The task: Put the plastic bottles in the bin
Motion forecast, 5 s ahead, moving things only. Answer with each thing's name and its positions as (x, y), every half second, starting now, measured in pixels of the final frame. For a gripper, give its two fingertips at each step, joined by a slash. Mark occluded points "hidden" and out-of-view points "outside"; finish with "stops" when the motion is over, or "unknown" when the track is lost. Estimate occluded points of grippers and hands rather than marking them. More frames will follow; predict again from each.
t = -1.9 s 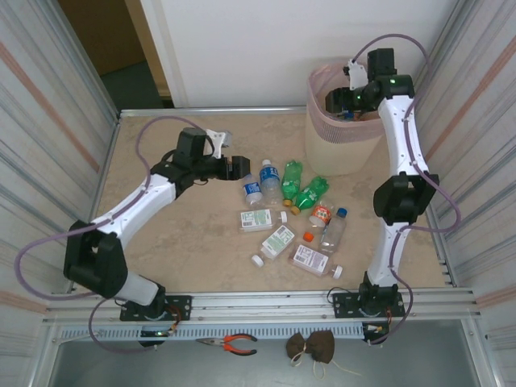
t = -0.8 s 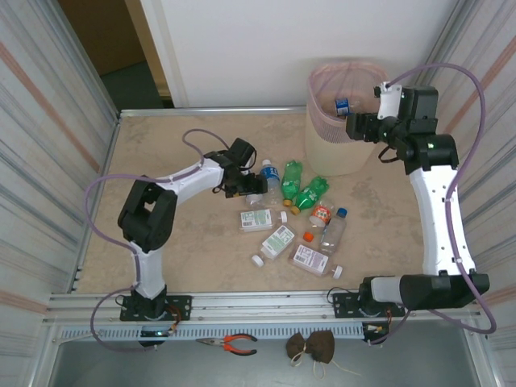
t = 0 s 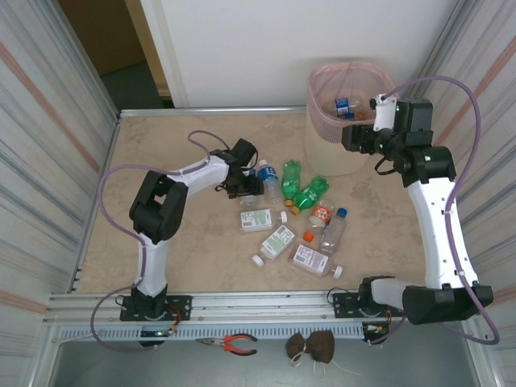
clear Pepsi bottle with blue cap: (249, 189) (238, 171) (240, 156) (251, 158) (257, 160) (282, 137) (307, 114) (339, 90) (341, 90) (333, 103) (337, 111)
robot's left gripper: (243, 196)/(259, 194) (233, 181)/(247, 179) (238, 157)/(249, 162) (256, 164)/(264, 175) (260, 165)/(266, 177) (259, 162)/(267, 177) (252, 156)/(263, 176) (248, 159)/(260, 179) stops
robot's right gripper: (347, 132)/(370, 130) (328, 137)/(350, 133) (294, 141)/(313, 135) (273, 131)/(287, 129) (266, 136)/(276, 135) (266, 136)/(272, 135) (312, 97)/(318, 98) (366, 58)/(372, 60) (359, 65)/(366, 69) (342, 79)/(350, 84) (346, 82)/(358, 87)

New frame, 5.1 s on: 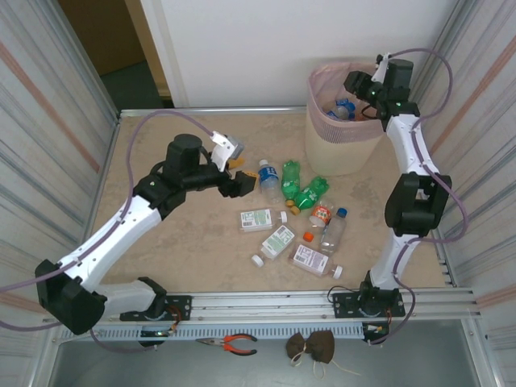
square clear bottle with green-white label: (262, 219) (262, 219) (262, 219) (263, 217) (265, 211) (267, 205) (270, 195) (277, 179) (285, 164) (308, 131) (332, 98)
robot's left gripper: (245, 163)/(259, 178) (252, 175)/(268, 187) (248, 197)/(254, 220) (250, 206)/(253, 229) (250, 210)/(253, 229) (249, 209)/(252, 225) (257, 189)/(262, 207) (268, 176)/(276, 192) (273, 169)/(281, 185) (270, 165)/(281, 185) (246, 163)/(261, 184)
robot's right gripper: (348, 78)/(360, 83) (364, 74)/(378, 78) (375, 103)/(390, 107) (372, 114)/(387, 118) (373, 116)/(387, 121) (374, 117)/(389, 121) (338, 127)/(350, 129) (300, 141)/(312, 144) (299, 140)/(306, 143) (304, 135)/(311, 137) (349, 79)/(357, 82)

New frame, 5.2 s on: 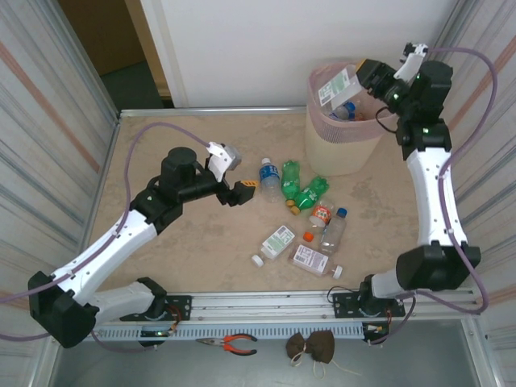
square clear bottle with green-white label: (339, 87) (340, 93) (342, 99) (344, 105) (356, 112) (364, 112) stops
robot's left gripper: (242, 163)/(257, 184) (239, 163)/(255, 183) (240, 165)/(256, 184) (241, 166)/(257, 184) (249, 166)/(263, 182) (254, 162)/(272, 172) (260, 173)/(283, 176) (259, 182)/(281, 185) (259, 187)/(279, 189) (255, 190)/(273, 191) (251, 192)/(268, 193)
robot's right gripper: (361, 64)/(369, 68) (365, 62)/(373, 65) (353, 77)/(360, 80) (356, 83)/(367, 87) (375, 70)/(389, 74) (373, 103)/(387, 106) (371, 124)/(386, 128) (373, 130)/(388, 133) (371, 135)/(386, 138) (370, 136)/(385, 139) (363, 136)/(378, 139)

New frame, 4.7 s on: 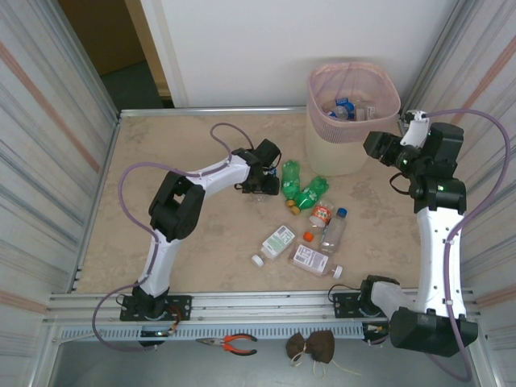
blue-label water bottle with white cap: (265, 180) (270, 171) (274, 162) (279, 152) (281, 153) (283, 152) (308, 120) (345, 78) (348, 83) (342, 97) (336, 99)
robot's left gripper: (255, 191)/(272, 192) (252, 184)/(268, 185) (259, 166)/(273, 171) (275, 163)/(284, 174) (280, 166)/(287, 178) (278, 161)/(287, 180) (256, 154)/(270, 174) (249, 155)/(264, 175) (247, 156)/(263, 175) (245, 161)/(261, 177) (242, 165)/(259, 180)
robot's right gripper: (369, 136)/(383, 139) (359, 136)/(374, 139) (339, 129)/(353, 130) (302, 123)/(313, 121) (286, 125)/(293, 123) (287, 124)/(292, 123) (313, 94)/(320, 92) (348, 53)/(357, 49) (344, 68)/(351, 63) (336, 80)/(345, 71) (320, 89)/(334, 76)

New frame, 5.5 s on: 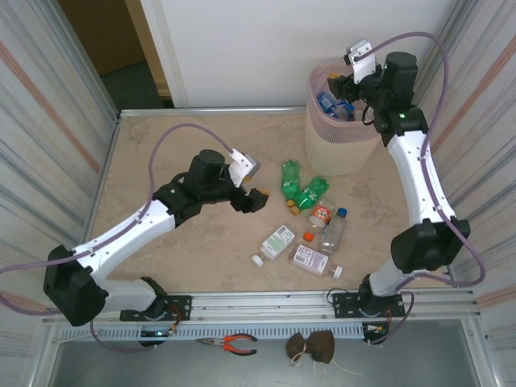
square clear bottle with green-white label: (275, 244) (275, 244) (275, 244) (275, 244) (275, 244) (275, 244) (275, 244) (275, 243) (270, 214) (270, 186) (279, 173)
robot's left gripper: (253, 178)/(268, 195) (257, 190)/(271, 207) (256, 214)/(270, 231) (255, 214)/(269, 230) (257, 220)/(270, 237) (253, 240)/(267, 258) (254, 253)/(265, 268) (254, 257)/(261, 266) (253, 233)/(261, 242) (256, 206)/(262, 214) (265, 196)/(271, 205)
robot's right gripper: (332, 74)/(351, 61) (339, 86)/(354, 82) (336, 75)/(343, 74) (325, 90)/(330, 90) (331, 82)/(338, 81) (349, 89)/(357, 88) (353, 110)/(361, 110) (351, 114)/(360, 114) (337, 127)/(347, 126) (304, 141)/(317, 142) (287, 150)/(300, 152)

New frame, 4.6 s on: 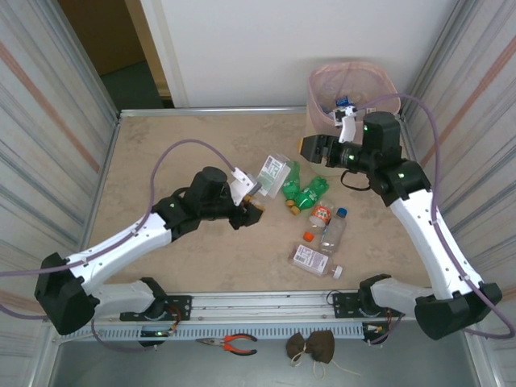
square clear bottle with green-white label: (270, 179) (279, 172) (283, 166) (292, 153) (340, 95) (354, 83) (354, 101) (353, 112) stops
robot's left gripper: (257, 203)/(264, 211) (266, 196)/(272, 205) (268, 192)/(274, 201) (266, 182)/(277, 200) (260, 184)/(272, 202) (254, 184)/(267, 202) (252, 187)/(265, 204) (251, 188)/(264, 205) (250, 188)/(263, 205) (260, 189)/(273, 202) (271, 183)/(290, 189)
robot's right gripper: (299, 144)/(312, 145) (287, 150)/(299, 152) (289, 150)/(298, 152) (301, 136)/(309, 138) (357, 80)/(365, 85) (373, 61)/(383, 64) (359, 89)/(369, 89) (347, 99)/(360, 98) (351, 86)/(368, 84) (351, 95)/(367, 94) (360, 119)/(377, 118)

